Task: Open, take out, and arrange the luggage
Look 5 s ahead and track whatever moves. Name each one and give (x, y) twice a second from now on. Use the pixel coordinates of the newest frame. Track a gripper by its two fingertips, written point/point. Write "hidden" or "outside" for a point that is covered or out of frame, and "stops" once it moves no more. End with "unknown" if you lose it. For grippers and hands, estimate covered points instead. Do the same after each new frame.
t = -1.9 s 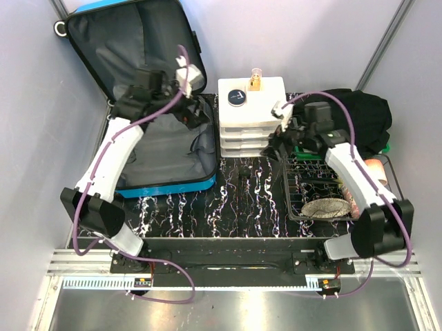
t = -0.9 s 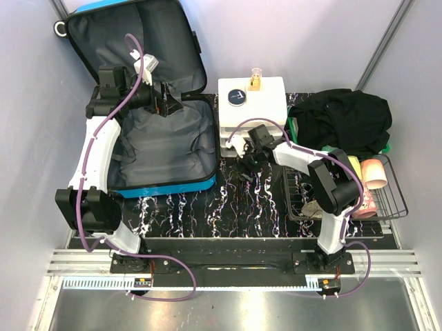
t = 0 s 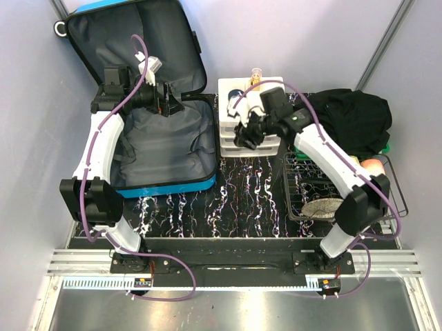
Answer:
small black jar: (241, 141) (231, 113) (230, 113) (229, 112) (229, 112) (229, 112) (229, 112) (229, 112) (229, 111) (235, 94) (237, 81)
white drawer organizer: (252, 117) (252, 117) (252, 117) (252, 117) (252, 117) (252, 117) (252, 117) (252, 117) (252, 115) (257, 101) (259, 87)
round navy tin: (237, 97) hidden hidden hidden hidden hidden (237, 97) (237, 97) (238, 96) (243, 81) (245, 69)
amber perfume bottle: (256, 80) (256, 80) hidden hidden hidden hidden (256, 80) (256, 80) (256, 79) (262, 64) (263, 52)
robot's left gripper: (168, 101)/(184, 107) (169, 102)/(184, 107) (170, 107)/(184, 112) (169, 108)/(184, 113) (168, 108)/(183, 114) (153, 88)/(173, 96) (149, 106)/(170, 111) (194, 135)/(210, 141) (213, 122)/(227, 125) (219, 106)/(233, 109) (219, 92)/(234, 95)
robot's right gripper: (238, 144)/(242, 134) (228, 115)/(233, 105) (229, 115)/(233, 105) (229, 118)/(234, 107) (227, 118)/(236, 101) (241, 95)/(258, 78) (282, 103)/(305, 92) (278, 131)/(294, 125) (267, 132)/(279, 129) (270, 118)/(280, 117) (270, 109)/(281, 109)

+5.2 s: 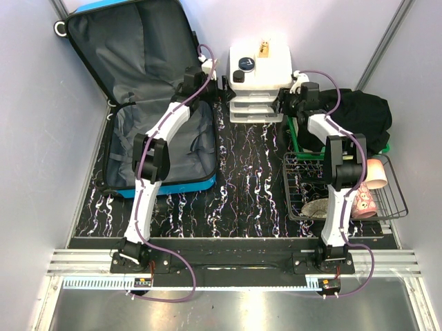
small black jar: (238, 77) (240, 76) (240, 76) hidden hidden (258, 70) (304, 66) (321, 65) (305, 74) (303, 78) (305, 79)
white drawer organizer: (260, 82) (261, 81) (261, 81) (262, 80) (268, 79) (279, 78) (305, 74) (316, 72) (310, 77) (310, 79) (312, 80)
round navy tin: (247, 64) (247, 64) (247, 64) (248, 63) (255, 61) (266, 59) (303, 54) (315, 52) (297, 63) (294, 67) (297, 67)
amber perfume bottle: (264, 48) (264, 47) (264, 47) (265, 45) (272, 44) (283, 41) (324, 43) (338, 42) (317, 45) stops
robot's left gripper: (220, 91)/(234, 94) (213, 97)/(228, 102) (167, 84)/(185, 88) (167, 103)/(183, 105) (166, 102)/(183, 103) (166, 101)/(183, 103) (167, 101)/(184, 103) (167, 102)/(183, 103) (164, 101)/(180, 103) (162, 101)/(179, 102) (158, 100)/(175, 101)
robot's right gripper: (272, 105)/(283, 105) (270, 97)/(281, 96) (222, 82)/(232, 74) (209, 95)/(222, 87) (215, 86)/(232, 79) (229, 84)/(246, 79) (264, 74)/(281, 72) (269, 72)/(285, 70) (257, 89)/(272, 85) (257, 95)/(272, 91) (258, 99)/(275, 92)

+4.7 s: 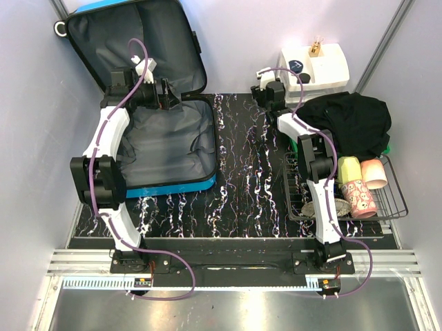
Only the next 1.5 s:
robot's left gripper: (162, 100)/(179, 101) (146, 91)/(165, 93) (138, 103)/(161, 107) (155, 127)/(178, 136)
robot's right gripper: (260, 96)/(275, 91) (255, 94)/(271, 85) (259, 88)/(279, 77) (275, 124)/(296, 118)

